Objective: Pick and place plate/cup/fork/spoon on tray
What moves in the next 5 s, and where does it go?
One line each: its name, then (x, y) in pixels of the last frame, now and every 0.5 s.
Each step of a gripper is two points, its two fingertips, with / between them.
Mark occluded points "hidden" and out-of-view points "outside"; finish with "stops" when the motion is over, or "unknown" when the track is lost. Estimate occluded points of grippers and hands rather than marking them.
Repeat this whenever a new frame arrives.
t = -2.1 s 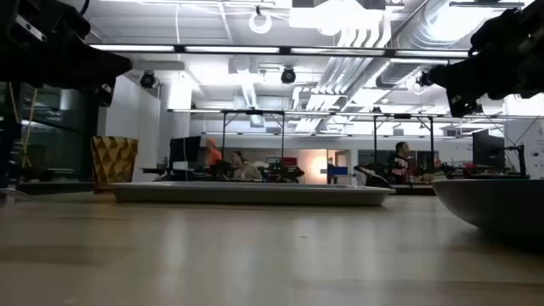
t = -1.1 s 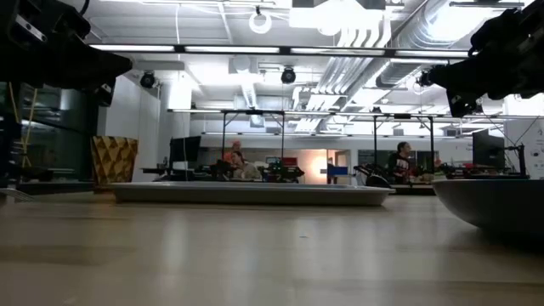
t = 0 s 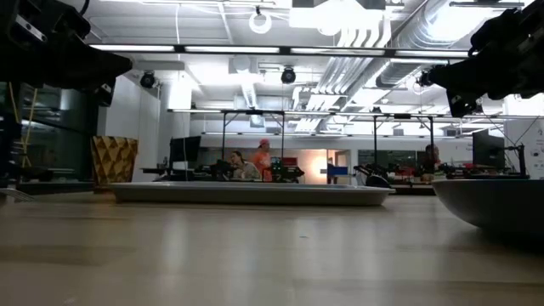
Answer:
blue plate: (536, 209) (536, 209) (536, 209) (536, 209) (536, 209) (536, 209) (511, 155) (471, 66) (364, 32) (249, 130) (230, 172)
robot's right gripper: (430, 77)/(430, 77) (430, 77)/(430, 77) (430, 77)/(430, 77) outside outside outside outside outside (388, 94)/(389, 94) (303, 154)/(303, 154) (287, 184)/(287, 184)

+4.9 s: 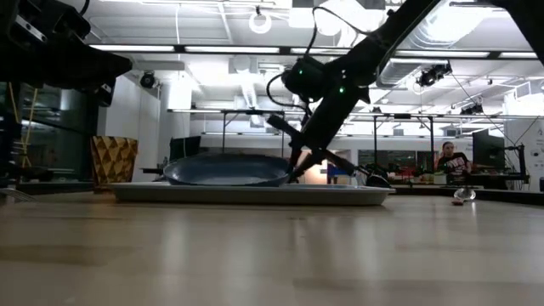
blue plate: (227, 171) (245, 175) (249, 179) stops
gold faceted cup: (114, 164) (114, 164) (114, 164) (114, 164) (114, 164) (114, 164) (114, 164) (114, 164) (121, 157) (138, 138) (156, 120)
robot's left gripper: (130, 66)/(129, 65) (130, 66)/(129, 65) (130, 66)/(129, 65) (130, 66)/(129, 65) (131, 50)/(131, 50) (132, 17)/(132, 14) (116, 70)/(128, 64) (116, 126)/(133, 123) (111, 147)/(127, 146) (112, 160)/(114, 160) (169, 113)/(170, 113)
robot's right gripper: (285, 182)/(285, 182) (305, 182)/(305, 182) (301, 178)/(309, 182) (342, 150)/(353, 154) (372, 72)/(378, 86) (368, 46)/(370, 62) (358, 58)/(362, 72) stops

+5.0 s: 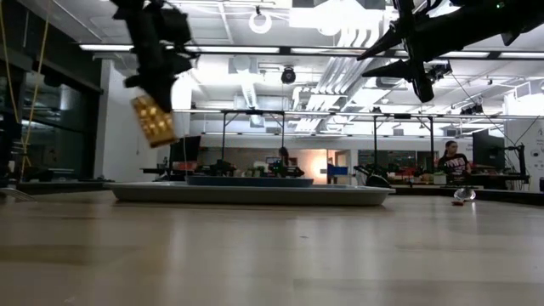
gold faceted cup: (156, 120) (188, 143) (190, 156) (190, 158) (191, 160) stops
robot's left gripper: (169, 113)/(170, 113) (198, 140)/(198, 140) (200, 153)/(200, 153) (202, 153)/(202, 153) (200, 153)/(203, 154) (198, 159)/(204, 159) (196, 150)/(208, 150) (198, 139)/(212, 138) (224, 87)/(237, 78) outside outside
robot's right gripper: (357, 61)/(361, 74) (357, 61)/(362, 75) (357, 62)/(362, 75) (358, 62)/(362, 76) (358, 62)/(362, 76) (358, 62)/(362, 76) (358, 62)/(362, 76) (358, 62)/(362, 76) (358, 62)/(362, 76) (358, 62)/(362, 76) (355, 46)/(360, 60)

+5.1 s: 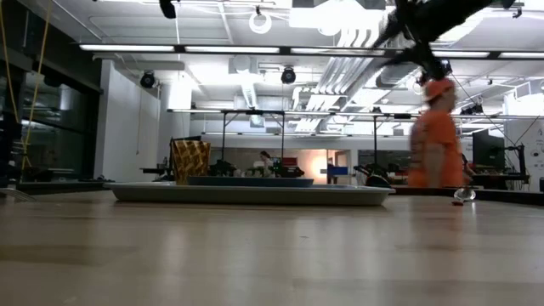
metal spoon with reddish handle: (462, 197) (462, 197) (462, 197) (461, 193) (456, 184) (411, 147) (347, 144) (349, 187) stops
robot's left gripper: outside outside outside outside outside outside outside outside outside outside (211, 6)/outside
robot's right gripper: (366, 59)/(373, 71) (450, 152)/(467, 154) (465, 184)/(482, 188) (461, 204)/(478, 207) (471, 205)/(473, 205) (405, 143)/(405, 143) (343, 153)/(343, 153) (351, 195)/(351, 195) (348, 196)/(353, 196) (342, 165)/(353, 167) (341, 120)/(351, 123)

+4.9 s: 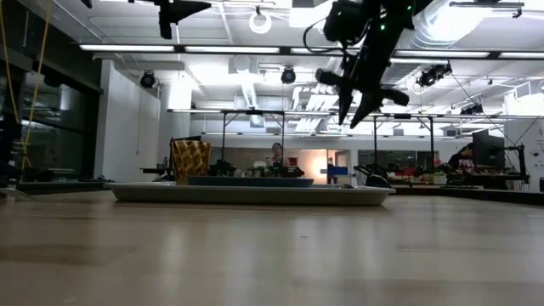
robot's left gripper: (211, 5)/outside (211, 6)/outside (211, 6)/outside (211, 6)/outside (211, 6)/outside (211, 6)/outside outside (202, 29)/(207, 2) (36, 81)/(57, 68) outside outside
robot's right gripper: (340, 126)/(350, 129) (346, 102)/(355, 106) (372, 73)/(377, 83) (362, 16)/(362, 30) outside/(363, 11) outside/(363, 8) outside outside outside outside/(364, 4) outside/(364, 9)

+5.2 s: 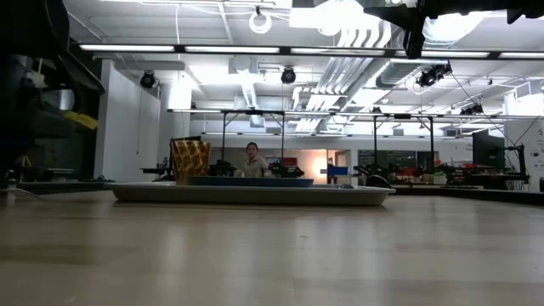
metal fork with wooden handle: (8, 195) (32, 197) (39, 197) (40, 198) (41, 198) (85, 97) (151, 2) hidden hidden hidden hidden
robot's left gripper: outside (92, 111)/(93, 110) (23, 142)/(28, 138) (5, 206)/(26, 207) (20, 210)/(21, 210) (137, 62)/(137, 60) outside outside outside outside outside
robot's right gripper: outside/(364, 9) outside/(363, 9) outside/(364, 9) outside/(362, 15) (358, 8)/(358, 23) outside outside outside outside outside outside

